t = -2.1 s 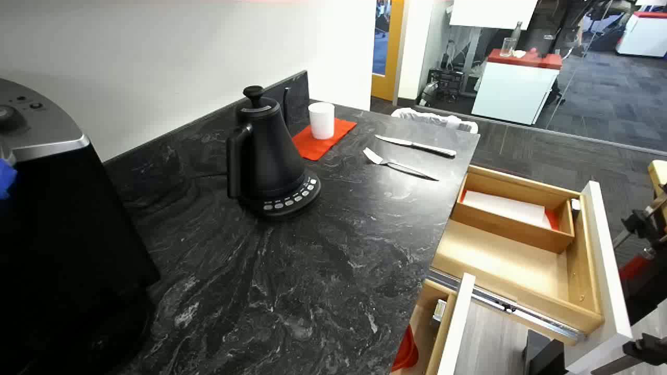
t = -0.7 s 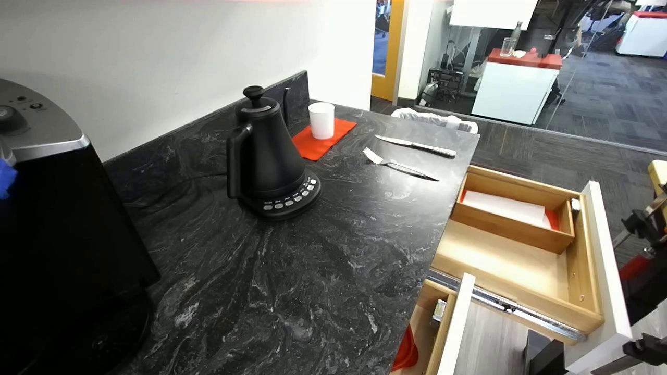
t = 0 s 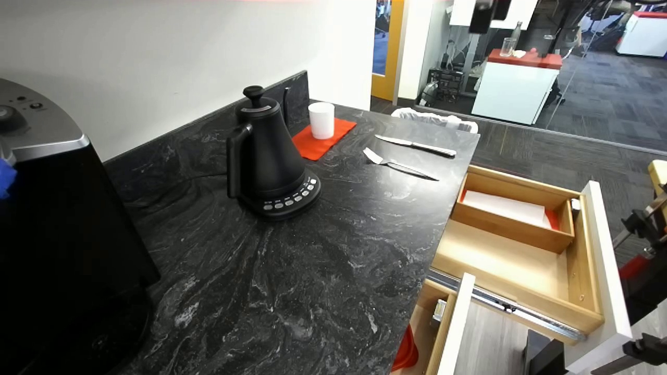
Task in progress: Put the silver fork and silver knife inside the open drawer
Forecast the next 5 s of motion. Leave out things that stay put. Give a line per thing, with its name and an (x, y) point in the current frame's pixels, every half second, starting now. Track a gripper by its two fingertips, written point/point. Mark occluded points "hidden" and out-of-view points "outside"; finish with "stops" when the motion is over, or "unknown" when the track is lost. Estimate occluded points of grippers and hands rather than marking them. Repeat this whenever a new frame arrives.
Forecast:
gripper: (494, 20)/(477, 32) (452, 67)/(430, 82) (452, 85)/(430, 101) (446, 110)/(425, 127) (445, 109)/(423, 126) (427, 118)/(406, 135) (406, 137)/(386, 154) (397, 147)/(377, 164) (397, 150)/(377, 167) (404, 150)/(383, 166) (409, 151)/(388, 168)

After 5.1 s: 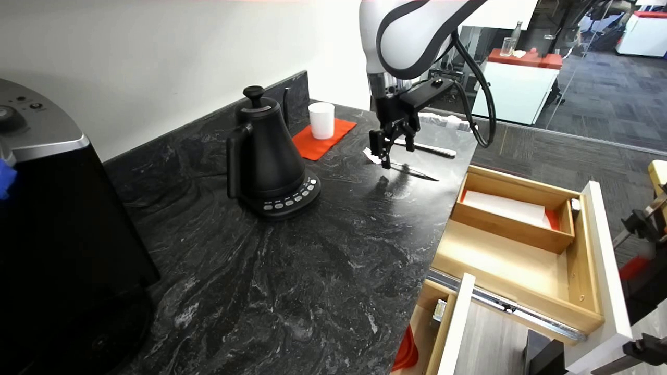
silver fork: (399, 166) (399, 166) (400, 164) (404, 162) (426, 141) (452, 124) (497, 118) (534, 116) (545, 133) (535, 172) (516, 212)
gripper: (410, 151)/(388, 168) (409, 154)/(391, 167) (405, 160)/(398, 165) (403, 161)/(402, 163) (410, 142)/(408, 143) (450, 124)/(449, 125) (492, 121)/(491, 122) (537, 110)/(536, 111) (541, 134)/(541, 135) (536, 155)/(536, 157) (534, 154)/(534, 162)

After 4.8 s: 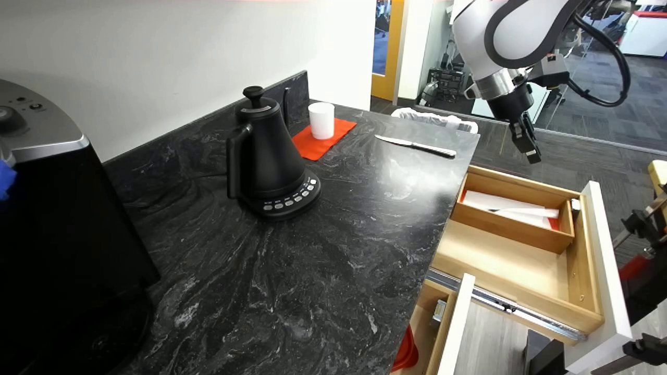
silver fork: (521, 211) (507, 213) stops
silver knife: (418, 146) (418, 146) (418, 146) (418, 146) (418, 146) (418, 146) (418, 145) (419, 143) (421, 140) (424, 124) (437, 108)
gripper: (535, 156)/(535, 161) (527, 146)/(527, 160) (479, 122)/(476, 140) (448, 116)/(441, 133) (444, 133)/(435, 149) (434, 135)/(424, 150) (434, 136)/(424, 151) (431, 142)/(426, 148) (430, 141)/(428, 144) (429, 126)/(428, 128) (446, 111)/(444, 113)

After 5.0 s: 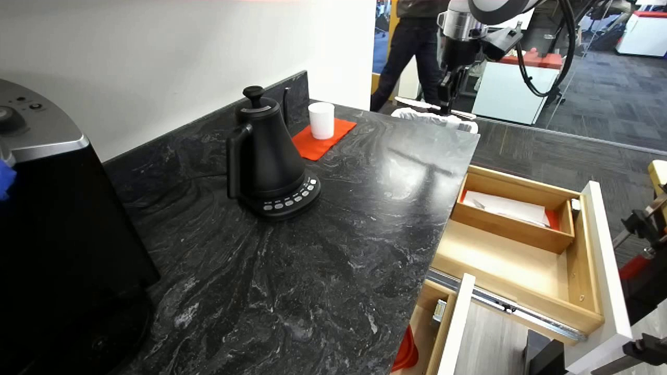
silver knife: (437, 108) (484, 113) (517, 124) (543, 137) (569, 151) (564, 158) (550, 160) (536, 162) (518, 196) (511, 210) (511, 210)
gripper: (446, 111)/(444, 113) (490, 114)/(488, 116) (549, 120)/(548, 121) (580, 128)/(579, 130) (590, 147)/(590, 150) (566, 162)/(565, 165) (546, 166)/(546, 169) (542, 162)/(542, 165) (542, 154)/(543, 162) (543, 145)/(543, 161) (543, 145)/(543, 161)

